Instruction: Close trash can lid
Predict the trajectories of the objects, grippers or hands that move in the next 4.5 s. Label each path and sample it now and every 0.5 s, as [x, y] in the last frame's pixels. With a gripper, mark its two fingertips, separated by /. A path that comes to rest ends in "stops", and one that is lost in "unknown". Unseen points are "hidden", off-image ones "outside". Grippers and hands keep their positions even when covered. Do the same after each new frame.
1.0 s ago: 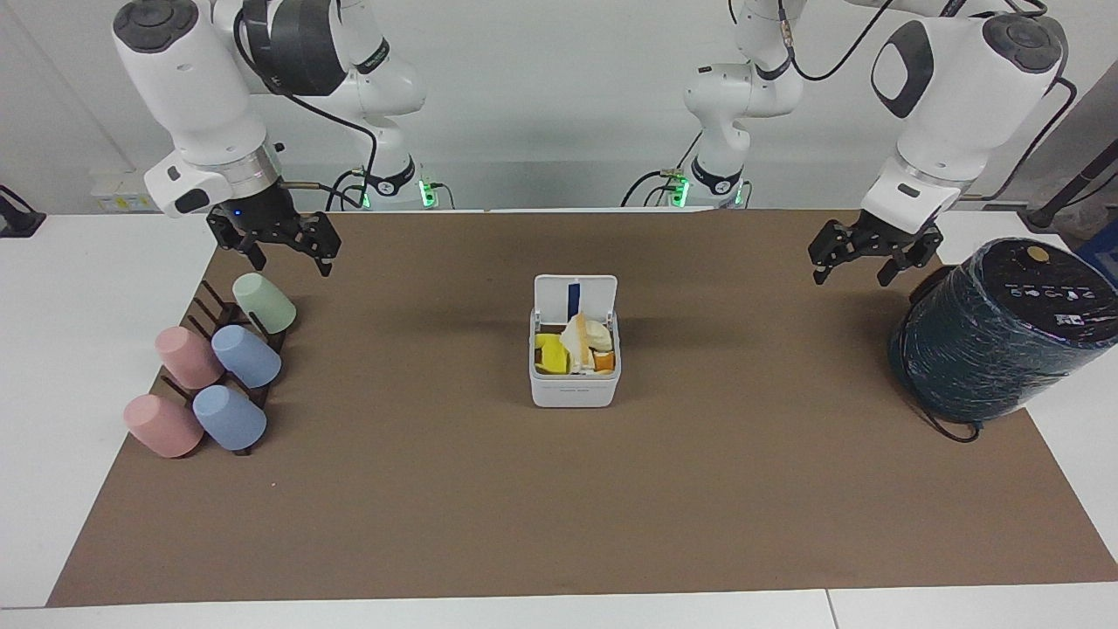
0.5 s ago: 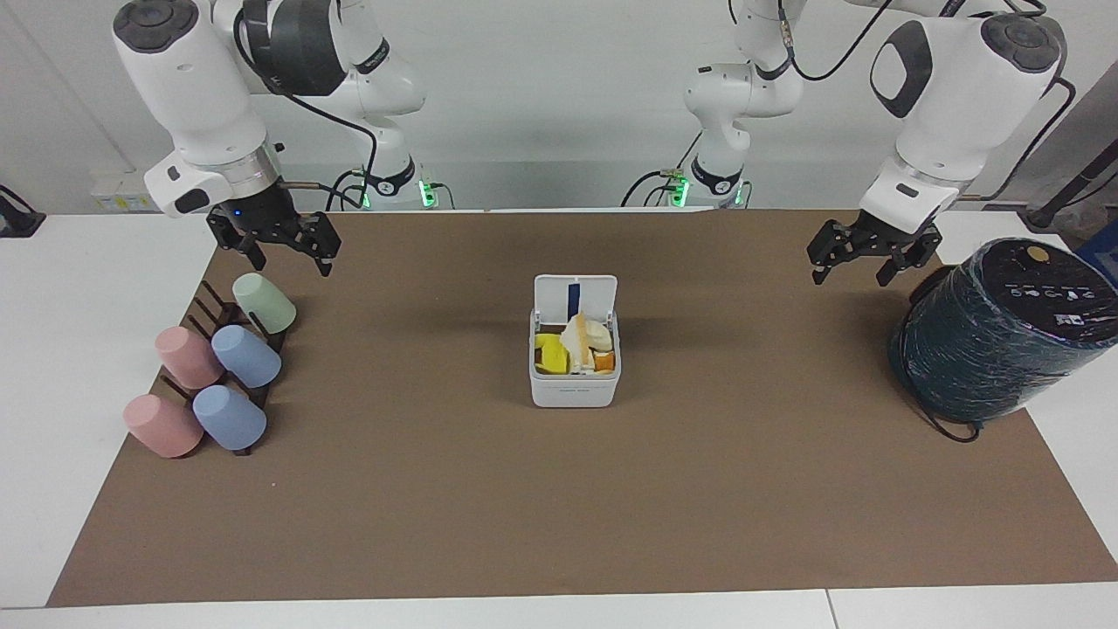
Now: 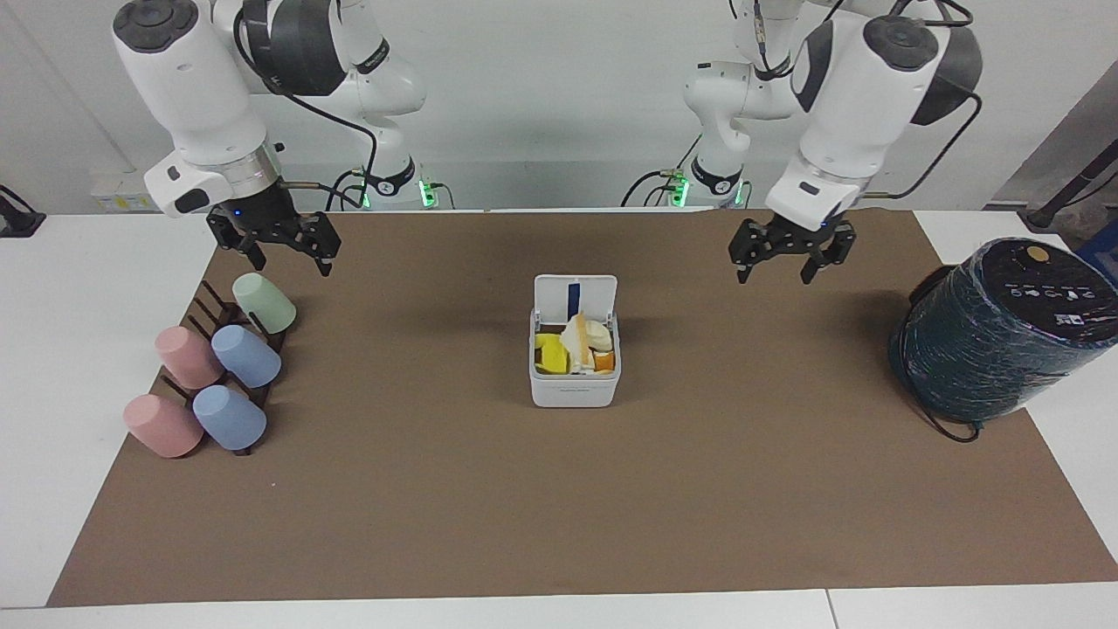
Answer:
white trash can lid: [575, 299] [575, 299] [575, 300] [575, 312] [573, 330] [573, 340] stops
right gripper: [742, 281]/[805, 283] [657, 281]/[701, 280] [602, 280]/[613, 280] [586, 305]/[592, 305] [577, 339]/[582, 339] [570, 368]/[575, 368] [570, 370]/[575, 370] [623, 347]/[628, 347] [751, 326]/[758, 326] [842, 291]/[863, 291]

